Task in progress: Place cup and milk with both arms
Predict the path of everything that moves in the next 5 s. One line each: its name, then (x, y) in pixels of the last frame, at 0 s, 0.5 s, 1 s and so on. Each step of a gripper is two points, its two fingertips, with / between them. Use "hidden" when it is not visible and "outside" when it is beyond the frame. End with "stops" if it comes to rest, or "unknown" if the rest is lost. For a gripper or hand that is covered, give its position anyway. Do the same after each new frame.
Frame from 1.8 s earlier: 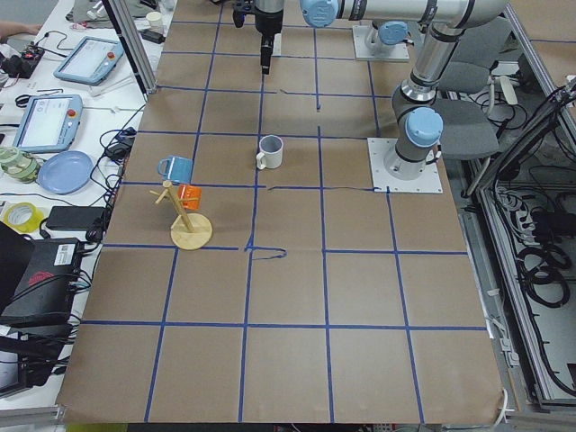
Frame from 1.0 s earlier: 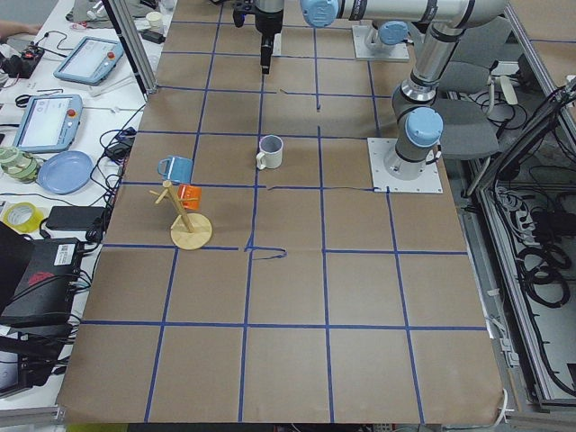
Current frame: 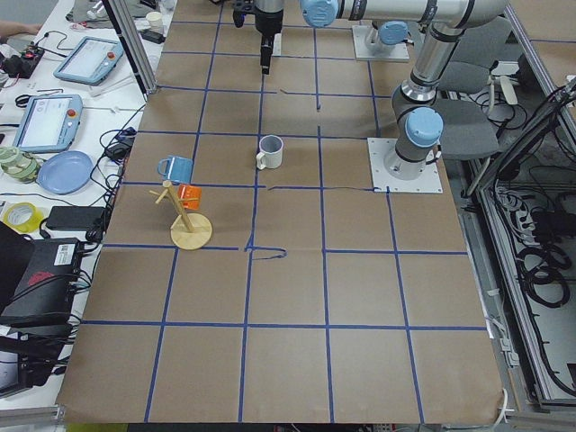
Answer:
white mug: (270, 151) (270, 151) (270, 151) (270, 151) (270, 151) (270, 151) (269, 152) (263, 131) (254, 97) (256, 86) (258, 86)
robot's left gripper: (266, 75)/(268, 57) (266, 75)/(268, 57) (271, 100)/(270, 81) (273, 137)/(270, 117) (276, 156)/(272, 136) (277, 163)/(273, 145) (275, 161)/(274, 155) (268, 142)/(268, 141) (260, 101)/(260, 100) (262, 88)/(262, 87) (265, 89)/(264, 89)

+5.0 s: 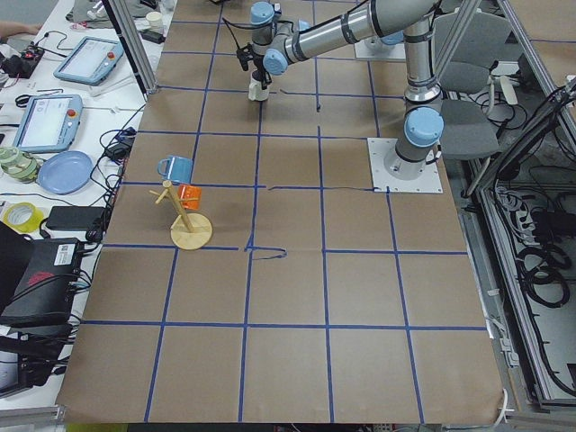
blue and white milk carton: (272, 31) (272, 31) (272, 31) (272, 30) (271, 30) (271, 29) (267, 32) (257, 38) (251, 44) (254, 50) (257, 56)
robot's left gripper: (265, 89)/(264, 89) (265, 90)/(260, 80) (253, 93)/(249, 77) (251, 88)/(250, 70) (255, 80)/(254, 62) (257, 73)/(256, 56) stops
robot's right gripper: outside outside outside (269, 5)/outside (270, 23)/(270, 10) (273, 25)/(273, 16) (267, 21)/(268, 14) (254, 22)/(254, 16) (253, 37)/(255, 31) (259, 52)/(261, 45) (261, 56)/(263, 47)

